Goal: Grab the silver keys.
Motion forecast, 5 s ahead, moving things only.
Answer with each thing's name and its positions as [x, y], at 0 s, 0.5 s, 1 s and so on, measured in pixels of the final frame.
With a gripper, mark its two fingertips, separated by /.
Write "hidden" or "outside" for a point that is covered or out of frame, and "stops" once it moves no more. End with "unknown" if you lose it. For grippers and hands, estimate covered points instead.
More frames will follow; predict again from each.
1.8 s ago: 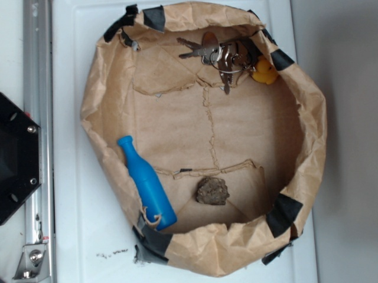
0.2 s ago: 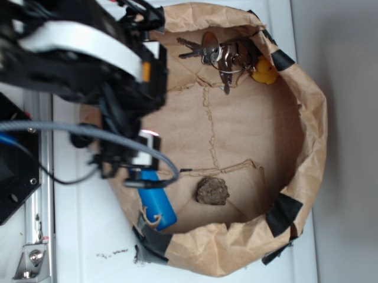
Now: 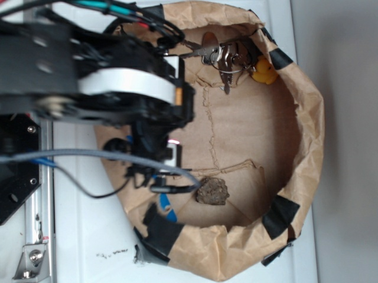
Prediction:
bunch of silver keys: [220, 58] [220, 58] [220, 58] [220, 58] [220, 58] [220, 58] [220, 58] [220, 58] [218, 59] [214, 61] [213, 63]
robot's right gripper: [177, 96]/[175, 157] [200, 86]/[212, 143] [202, 78]/[216, 135] [203, 79]/[216, 136] [206, 85]/[213, 138] [198, 69]/[202, 121] [212, 60]/[219, 111] [215, 58]/[224, 107] [225, 71]/[231, 101] [223, 83]/[225, 97] [223, 84]/[226, 97]

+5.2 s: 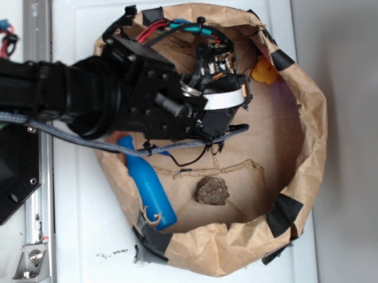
bunch of silver keys: [213, 64] hidden [218, 60] [220, 59] [222, 58] hidden hidden hidden hidden hidden hidden
robot's right gripper: [220, 86]/[223, 99] [212, 79]/[213, 93] [219, 77]/[222, 91] [230, 68]/[235, 98] [240, 58]/[249, 101] [237, 60]/[237, 105] [199, 60]/[191, 111] [200, 53]/[195, 104] [201, 59]/[196, 108] [208, 65]/[200, 112] [213, 74]/[207, 111]

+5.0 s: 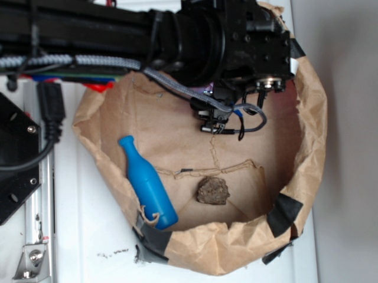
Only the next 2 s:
robot's right gripper: [213, 74]/[207, 111] [212, 84]/[210, 102] [212, 89]/[211, 102] [200, 89]/[200, 102] [181, 95]/[179, 110]

